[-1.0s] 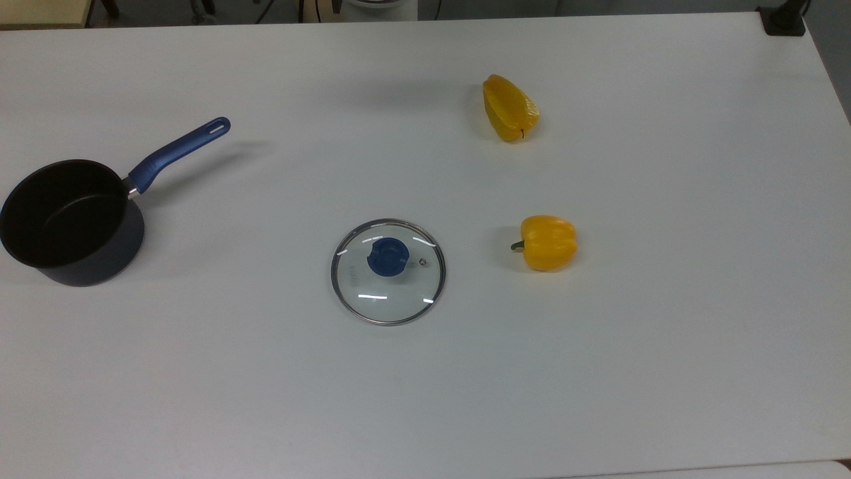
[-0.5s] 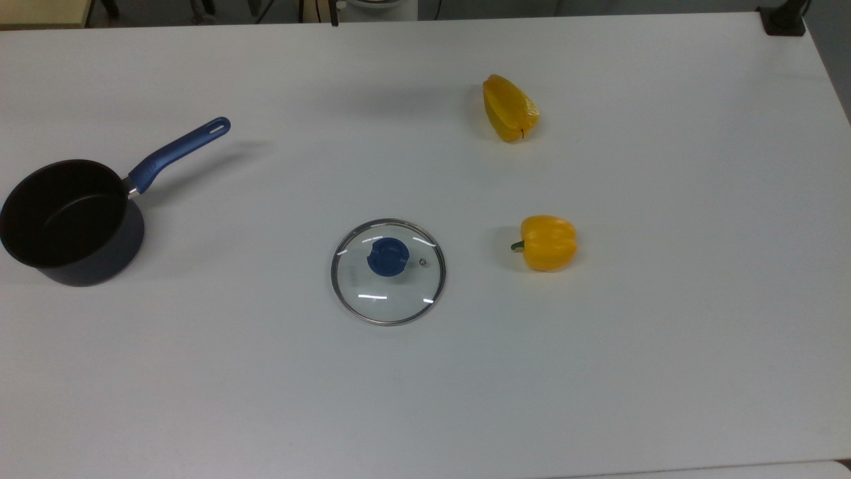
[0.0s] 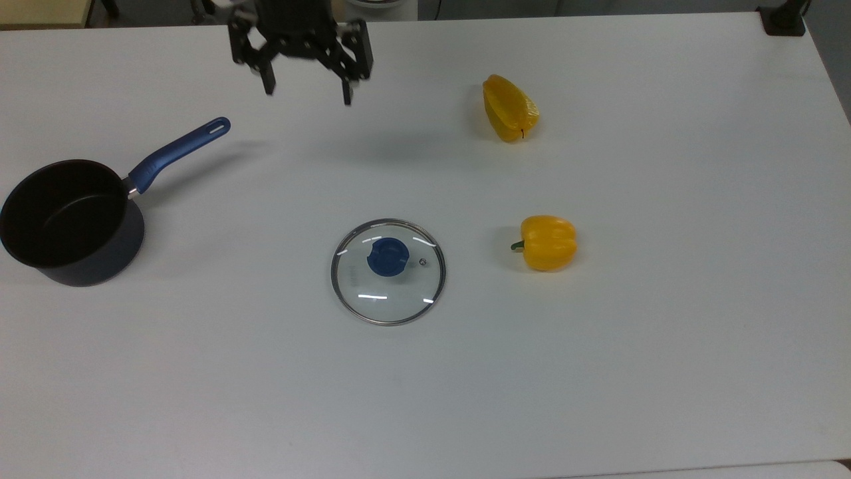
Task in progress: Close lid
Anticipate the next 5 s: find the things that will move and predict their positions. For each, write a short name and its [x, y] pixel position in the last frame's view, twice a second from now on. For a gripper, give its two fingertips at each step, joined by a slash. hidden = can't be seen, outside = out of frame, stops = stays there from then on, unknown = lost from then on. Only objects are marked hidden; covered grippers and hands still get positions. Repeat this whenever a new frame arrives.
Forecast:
glass lid with blue knob: [388, 270] [388, 270] [388, 270] [388, 270] [388, 270] [386, 271] [380, 272] [330, 251] [197, 215] [93, 198] [57, 193]
gripper: [274, 89]/[344, 97] [325, 185]/[389, 197] [349, 227]/[409, 238] [352, 245]/[410, 257] [354, 250]/[410, 261] [364, 254]/[410, 263] [366, 258]/[403, 266] [325, 235]/[365, 245] [171, 189]/[211, 205] [55, 164]/[91, 181] [26, 169]/[57, 186]

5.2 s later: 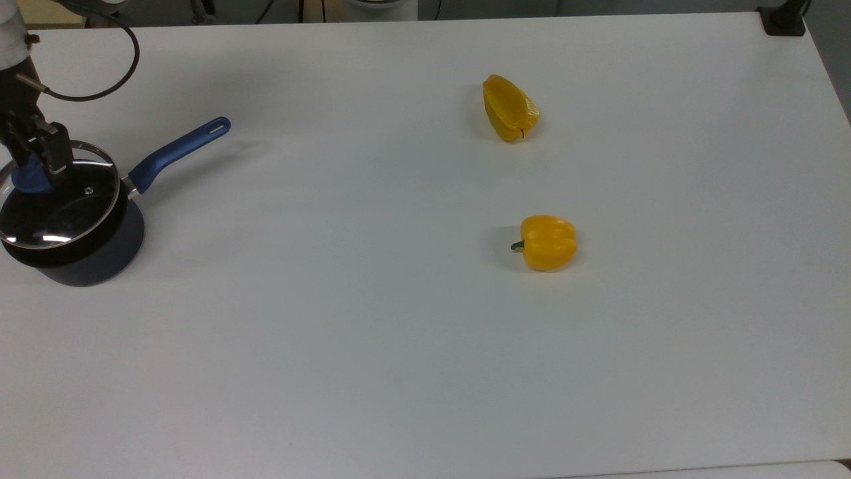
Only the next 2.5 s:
glass lid with blue knob: [55, 193] [51, 204] [56, 208] [62, 211] stops
gripper: [26, 170]/[56, 187] [23, 182]/[53, 199] [29, 186]/[60, 203] [34, 189]/[64, 205] [21, 178]/[69, 203] [36, 149]/[100, 172]

